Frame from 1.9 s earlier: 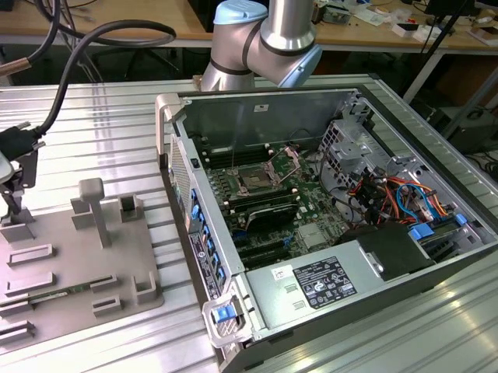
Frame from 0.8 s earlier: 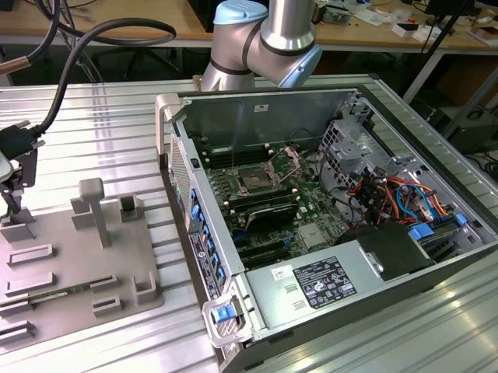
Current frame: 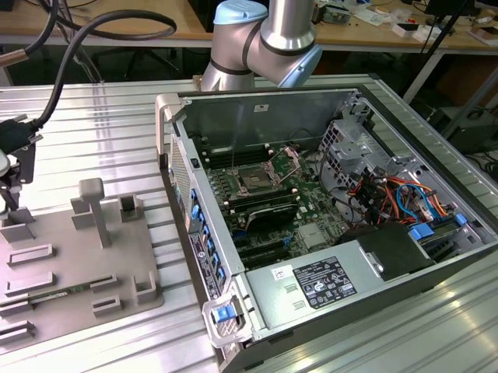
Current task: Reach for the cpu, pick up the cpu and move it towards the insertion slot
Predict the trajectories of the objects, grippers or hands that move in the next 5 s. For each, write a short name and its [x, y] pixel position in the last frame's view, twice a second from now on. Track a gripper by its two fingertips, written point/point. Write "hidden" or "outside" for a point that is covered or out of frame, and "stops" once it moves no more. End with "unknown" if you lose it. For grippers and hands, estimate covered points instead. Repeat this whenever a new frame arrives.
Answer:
gripper: [13, 206]/outside [9, 200]/outside [6, 194]/outside [5, 191]/outside [5, 191]/outside [5, 191]/outside [7, 190]/outside [11, 190]/outside [19, 189]/outside [21, 188]/outside [18, 182]/outside

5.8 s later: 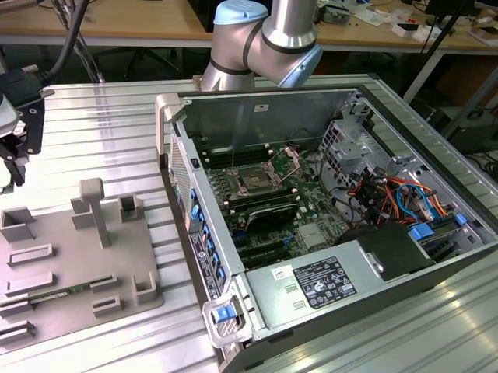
square silver CPU: [0, 179] [0, 177] [0, 177] [3, 176] [8, 175] [13, 174] [19, 174] [25, 173] [30, 172] [36, 172] [42, 171]
gripper: [19, 182]/outside [22, 182]/outside [28, 181]/outside [33, 180]/outside [38, 179]/outside [44, 179]/outside [49, 178]/outside [54, 177]/[5, 184] [59, 176]/[10, 183] [64, 176]/[16, 182] [69, 175]/[22, 182]

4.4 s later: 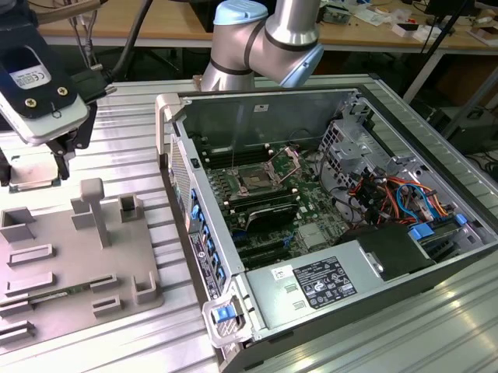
square silver CPU: [34, 172] [41, 171] [47, 170] [53, 169] [59, 168] [65, 167] [70, 167] [76, 166] [81, 165] [86, 165] [91, 164]
gripper: [63, 176]/[15, 183] [68, 175]/[21, 182] [74, 174]/[27, 181] [80, 173]/[33, 180] [85, 173]/[39, 179] [90, 172]/[45, 178] [96, 171]/[51, 178] [100, 171]/[55, 177] [104, 170]/[60, 176] [109, 169]/[65, 175] [114, 169]/[71, 175]

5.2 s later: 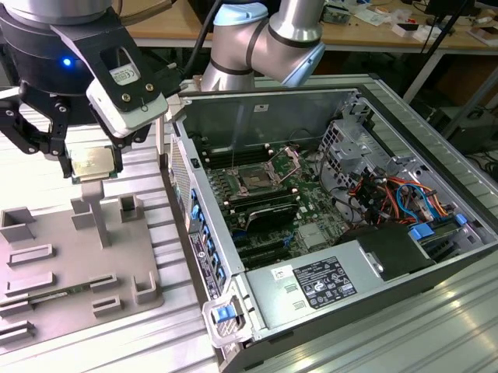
square silver CPU: [93, 163] [97, 163] [101, 162] [106, 162] [112, 161] [117, 160] [127, 159] [135, 158] [142, 158] [147, 157] [152, 156]
gripper: [116, 168]/[73, 174] [120, 168]/[78, 174] [124, 167]/[82, 173] [128, 167]/[86, 172] [133, 166]/[91, 172] [140, 165]/[99, 171] [148, 164]/[108, 170] [155, 163]/[116, 169] [161, 162]/[122, 168] [166, 162]/[128, 167] [171, 161]/[133, 166]

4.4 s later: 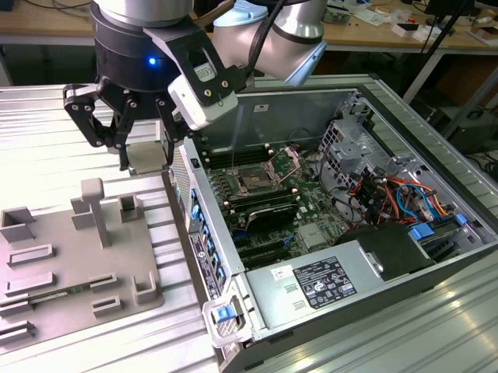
square silver CPU: [146, 157] [151, 156] [156, 156] [163, 155] [168, 154] [174, 154] [179, 153] [184, 153] [190, 152] [195, 151] [200, 150]
gripper: [165, 162]/[127, 167] [170, 161]/[132, 166] [175, 160]/[137, 166] [180, 160]/[143, 165] [185, 159]/[149, 164] [190, 158]/[154, 163] [195, 158]/[159, 162] [200, 157]/[165, 162] [205, 156]/[171, 161] [210, 155]/[177, 160] [215, 155]/[181, 160]

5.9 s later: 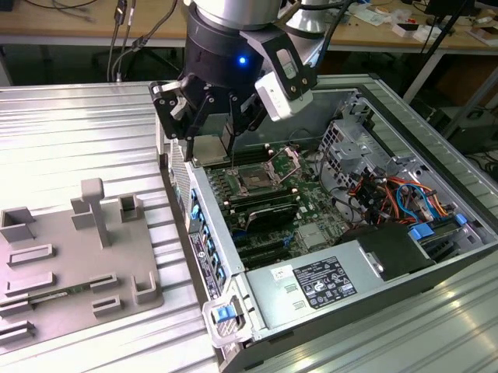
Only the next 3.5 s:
square silver CPU: [209, 149] [213, 149] [218, 149] [223, 148] [227, 148] [232, 148] [236, 148] [241, 148]
gripper: [223, 154]/[190, 158] [228, 153]/[195, 158] [232, 153]/[200, 157] [236, 152]/[204, 157] [240, 152]/[209, 157] [244, 152]/[213, 156] [249, 152]/[218, 156] [253, 151]/[223, 156]

